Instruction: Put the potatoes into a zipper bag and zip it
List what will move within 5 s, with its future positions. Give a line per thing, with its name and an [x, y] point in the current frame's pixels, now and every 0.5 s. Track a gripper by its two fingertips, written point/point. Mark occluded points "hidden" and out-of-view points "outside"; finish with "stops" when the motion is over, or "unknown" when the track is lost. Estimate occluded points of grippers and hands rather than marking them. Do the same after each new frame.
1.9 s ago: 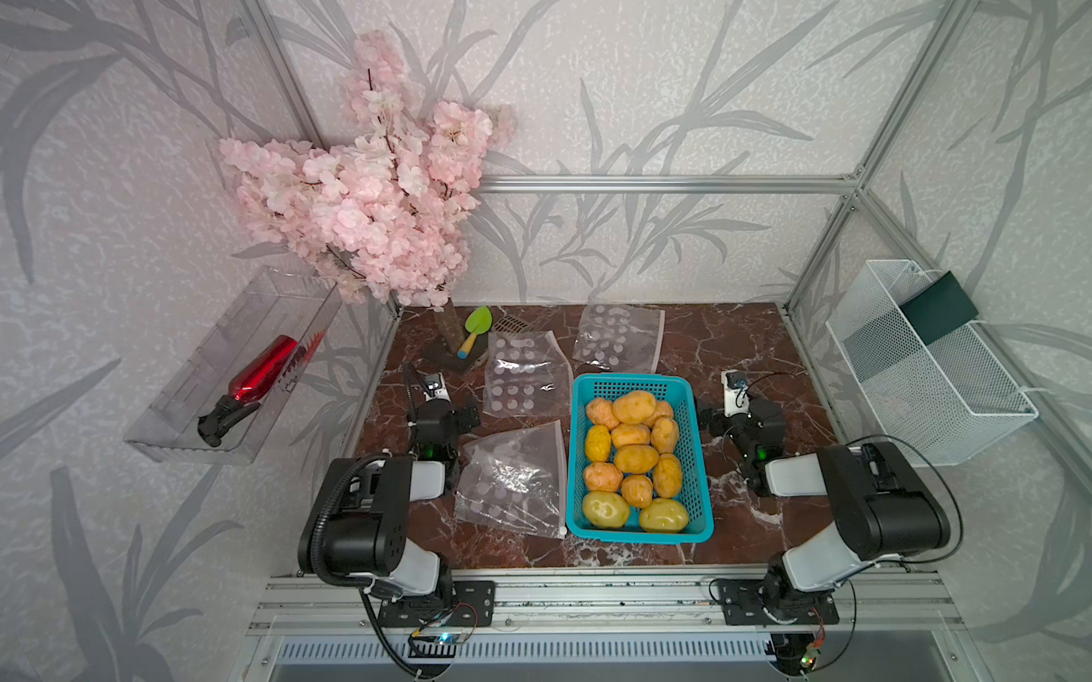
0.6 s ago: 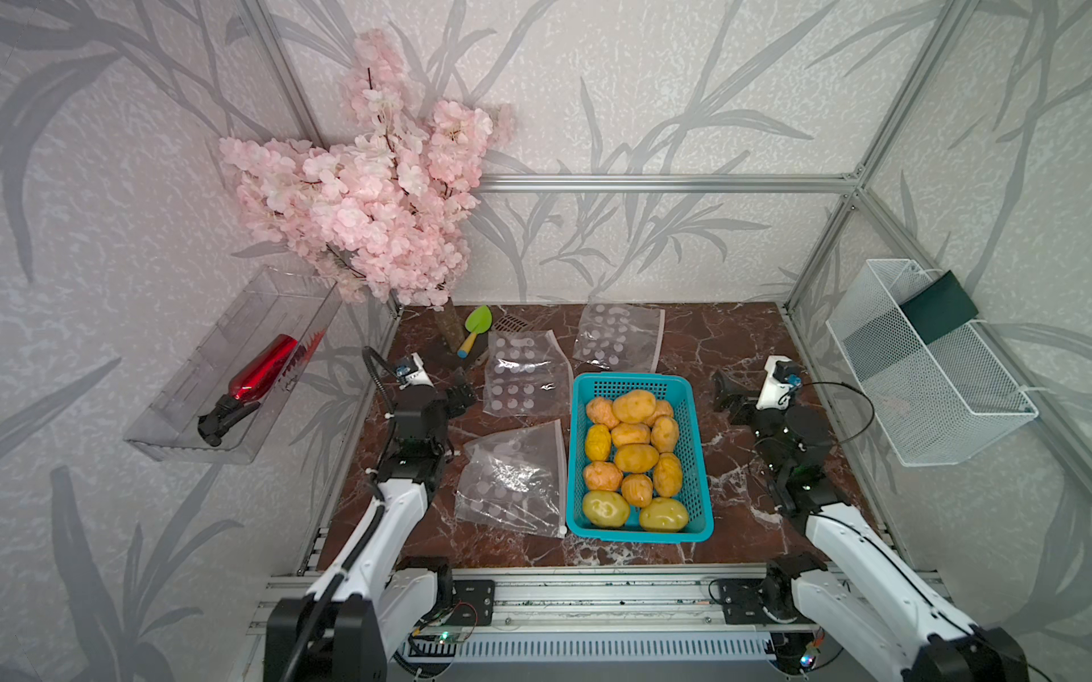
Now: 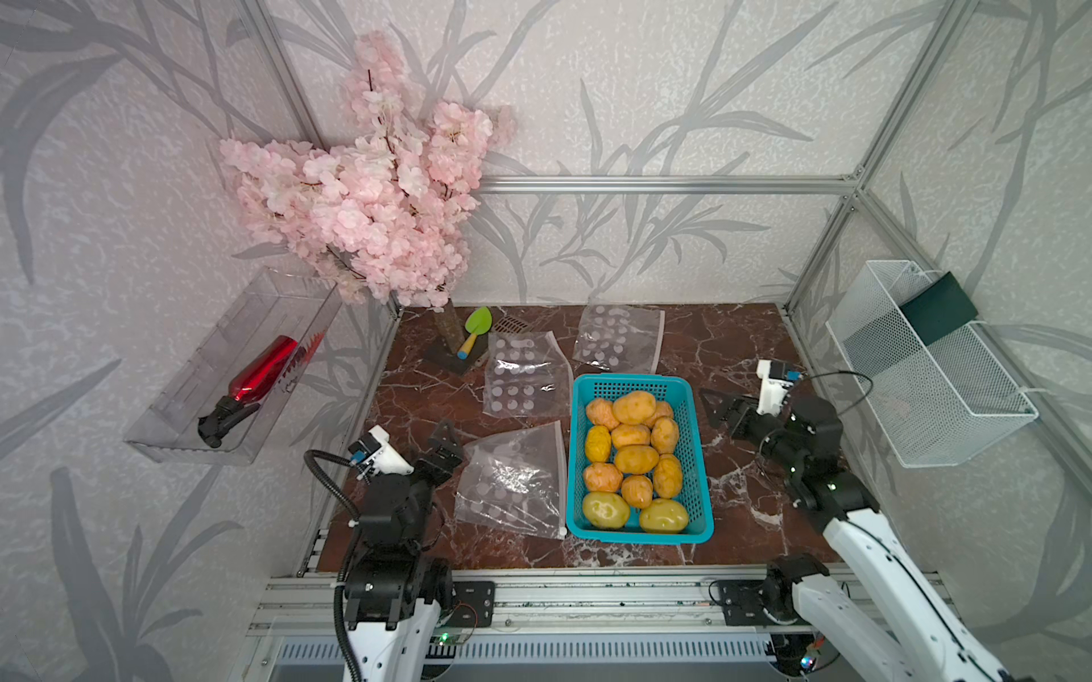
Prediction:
teal plastic basket: [638, 457] [638, 457] [640, 457] [656, 455] [685, 452] stops
large orange potato: [635, 407] [635, 407] [638, 407] [653, 404] [679, 401] stops
oval orange potato: [665, 435] [665, 435] [667, 435] [682, 434] [709, 432] stops
small orange potato: [636, 491] [636, 491] [638, 490] [653, 488] [680, 485] [676, 486] [676, 486] [676, 486] [676, 486] [676, 486] hidden
yellow-green potato: [606, 508] [606, 508] [607, 507] [622, 504] [649, 500] stops
robot's left gripper: [416, 444]/[448, 420] [465, 451]/[495, 432] [519, 453]/[550, 444] [571, 440]/[593, 437] [594, 434]/[615, 433] [528, 439]/[556, 438] [534, 453]/[555, 455] [544, 454]/[568, 457] [551, 454]/[562, 455] [557, 454]/[558, 454] [558, 433]/[559, 433]
robot's right gripper: [699, 391]/[727, 397] [659, 441]/[692, 440] [680, 447]/[715, 447] [685, 453]/[715, 455] [709, 437]/[740, 446] [714, 434]/[748, 440] [693, 455]/[725, 455] [688, 456]/[720, 456] [687, 456]/[719, 456] [687, 456]/[719, 456] [635, 475]/[662, 464]

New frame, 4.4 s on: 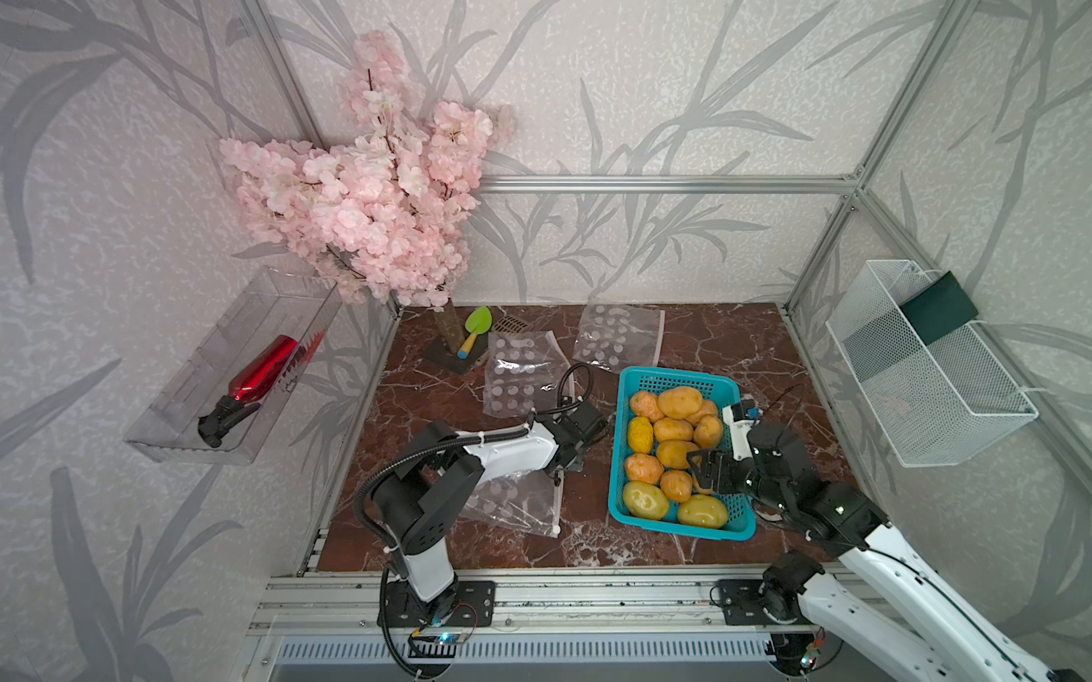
robot's left gripper: [557, 454]/[558, 454] [560, 435]/[561, 435] [545, 434]/[547, 434] [541, 437]/[542, 437] [538, 437]/[539, 437] [536, 436]/[537, 436] [535, 437]/[537, 437] [513, 430]/[514, 430] [524, 430]/[526, 430] stops
robot's right gripper: [687, 456]/[719, 456] [657, 465]/[685, 458] [562, 487]/[584, 472] [534, 465]/[551, 453] [533, 461]/[548, 451] [539, 449]/[553, 441] [537, 450]/[544, 446] [571, 446]/[573, 446] [575, 453]/[576, 453] [564, 457]/[585, 450] [588, 436]/[621, 423]

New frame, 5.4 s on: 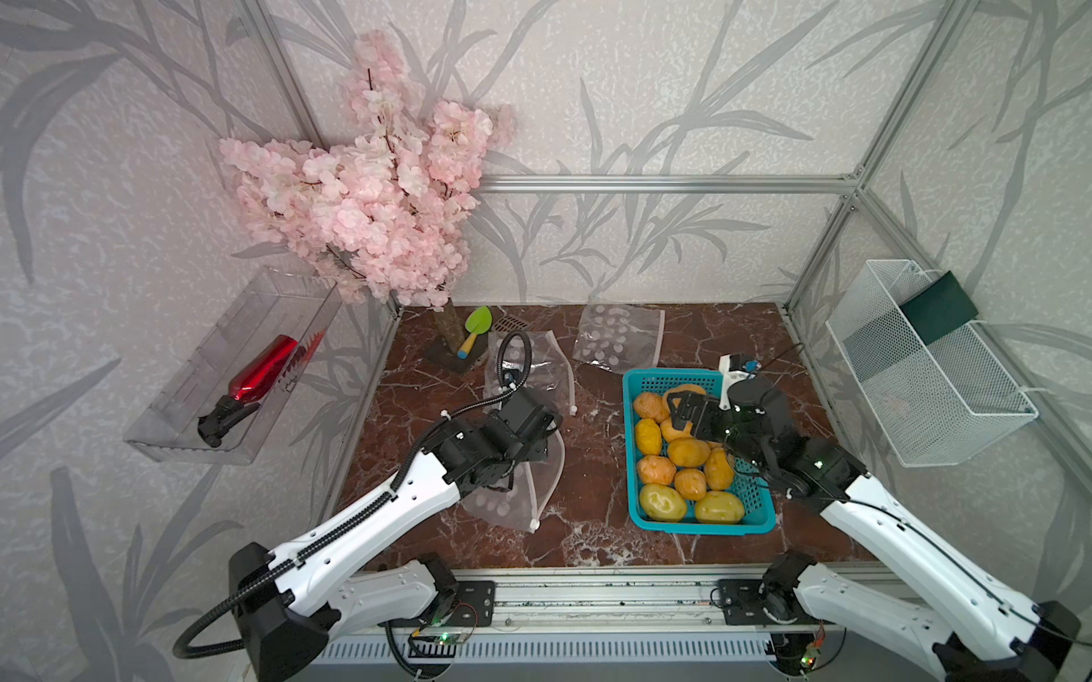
clear zipper bag: [514, 474] [515, 474] [515, 474] [515, 474] [515, 474] [518, 472] [530, 462] [542, 451] [551, 446] stops
large orange potato: [684, 401] [684, 401] [681, 401] [679, 400] [678, 400] [676, 405] [642, 416] [609, 428] [580, 440] [559, 455] [548, 462]
robot's left gripper: [527, 431]/[528, 431] [534, 430]/[535, 430] [539, 434]/[541, 434] [539, 434]/[541, 434] [540, 433]/[541, 433] [542, 431]/[543, 431] [567, 411]/[568, 411] [571, 411]/[572, 411] [564, 411]/[565, 411] stops
robot's right gripper: [668, 398]/[710, 407] [676, 387]/[715, 399] [664, 389]/[703, 398] [660, 393]/[698, 401] [661, 395]/[693, 402] [661, 400]/[692, 406] [610, 430]/[633, 419] [577, 451]/[600, 439] [572, 445]/[599, 434] [572, 447]/[605, 436] [593, 429]/[628, 416]

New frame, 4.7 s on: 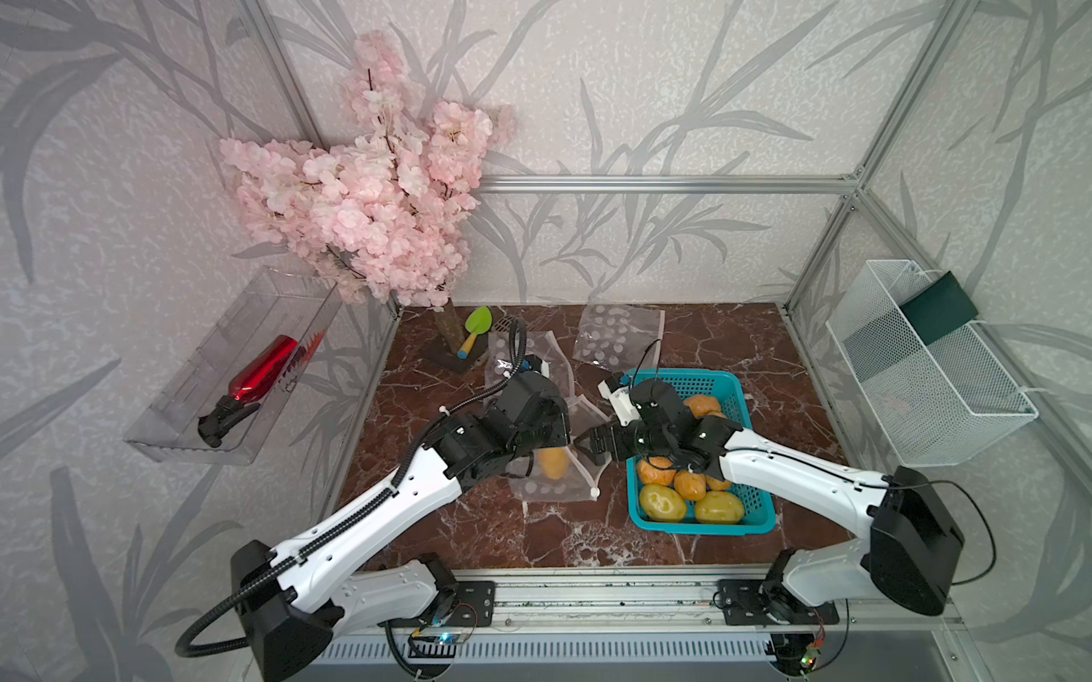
teal plastic basket: [694, 450] [694, 450] [694, 450] [693, 448] [691, 443] [690, 439] [689, 435] stops
large orange potato: [551, 460] [545, 463] [540, 466] [536, 468] [535, 468] stops
oval orange potato: [715, 428] [715, 428] [715, 428] [713, 426] [709, 423] [705, 420] [704, 416] [702, 412] [702, 407] [693, 405] [643, 422]
small orange potato: [689, 484] [689, 484] [689, 484] [689, 482] [687, 477] [686, 473] [686, 469] stops
yellow-green potato: [662, 503] [662, 503] [662, 503] [661, 500] [660, 495] [659, 490] [659, 486] stops
robot's right gripper: [575, 444]/[607, 432] [618, 418]/[656, 408] [692, 407]/[742, 410] [684, 422]/[731, 424] [684, 432]/[729, 436] [687, 424]/[718, 427] [695, 423]/[729, 426] [691, 414]/[728, 416] [696, 412]/[720, 413] [691, 403]/[715, 407] [622, 431]/[639, 428]

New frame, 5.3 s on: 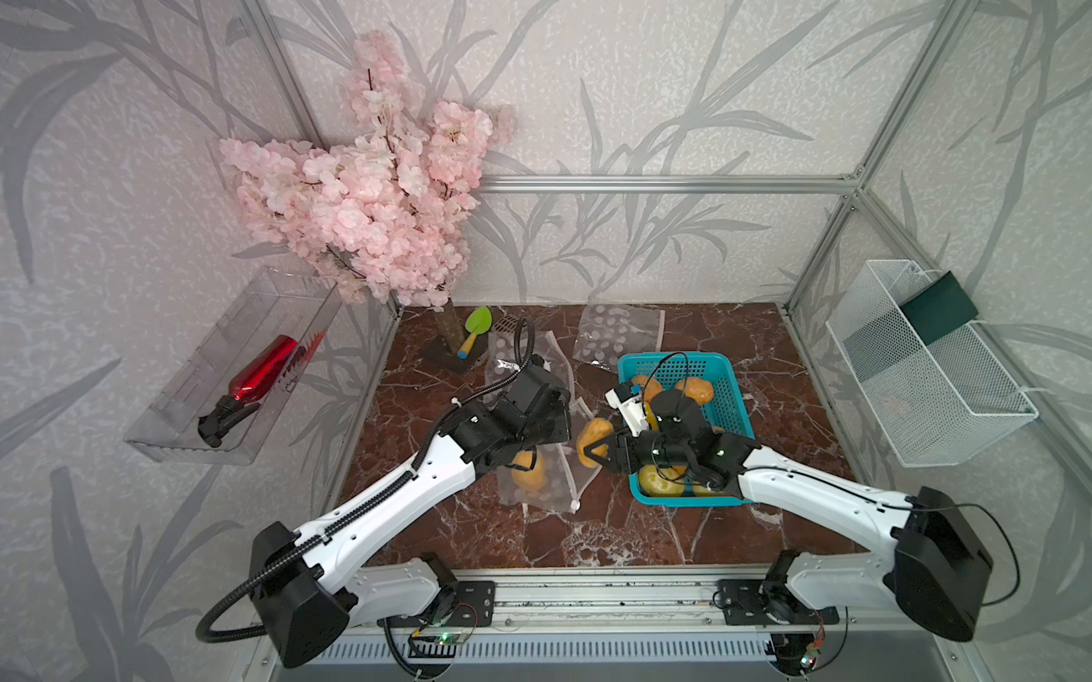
oval orange potato: [594, 442] [575, 443] [542, 456] [539, 457] [538, 457] [539, 457] [539, 457] [537, 457] [545, 459] [553, 459] [556, 459]
small orange potato: hidden hidden [686, 460] [686, 460] [686, 460] [686, 460] [686, 460] [693, 440] [636, 436] [586, 447] [580, 447]
robot's right gripper: [586, 450]/[600, 443] [569, 451]/[591, 442] [603, 422]/[641, 408] [670, 420]/[716, 418] [670, 450]/[712, 446] [666, 463]/[705, 458] [670, 460]/[698, 457] [676, 440]/[704, 439] [611, 444]/[629, 431] [581, 457]/[600, 446] [571, 455]/[603, 438]

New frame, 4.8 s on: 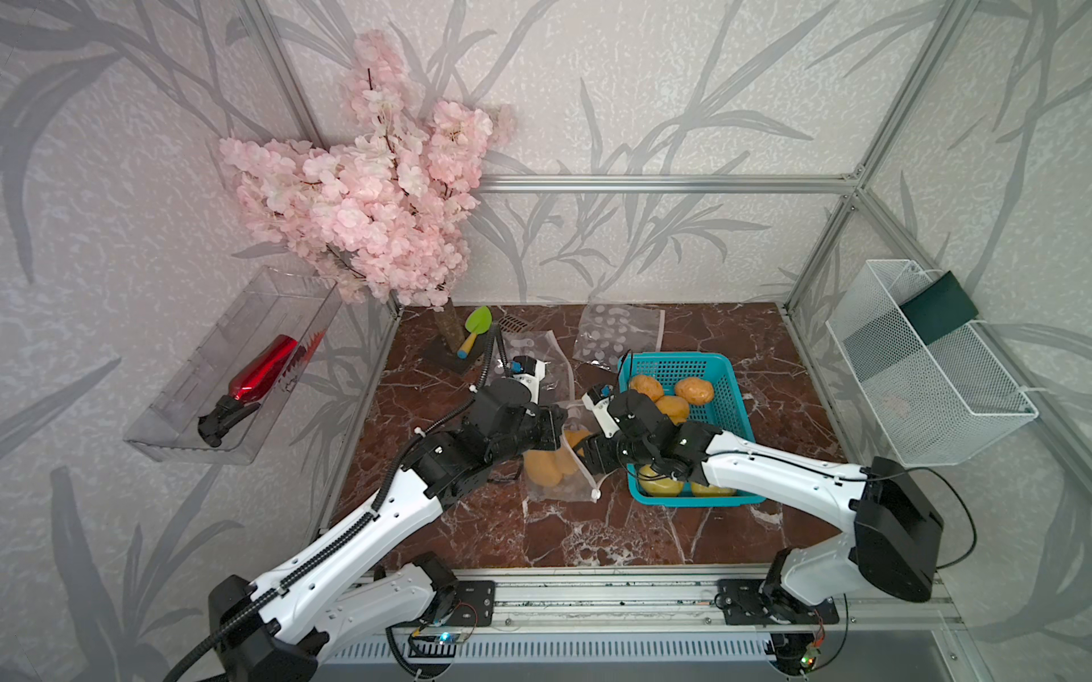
yellow-green potato: [660, 479] [660, 479] [660, 479] [660, 479] [664, 480] [667, 481] [669, 480] [669, 480] [670, 476] [676, 456] [631, 444]
robot's right gripper: [573, 453]/[596, 441] [583, 445]/[619, 426] [657, 428]/[700, 421] [665, 480]/[706, 465] [650, 484]/[691, 468] [643, 487]/[680, 476] [655, 486]/[679, 480] [647, 489]/[681, 482] [649, 488]/[675, 482] [659, 469]/[686, 463] [604, 469]/[626, 454]

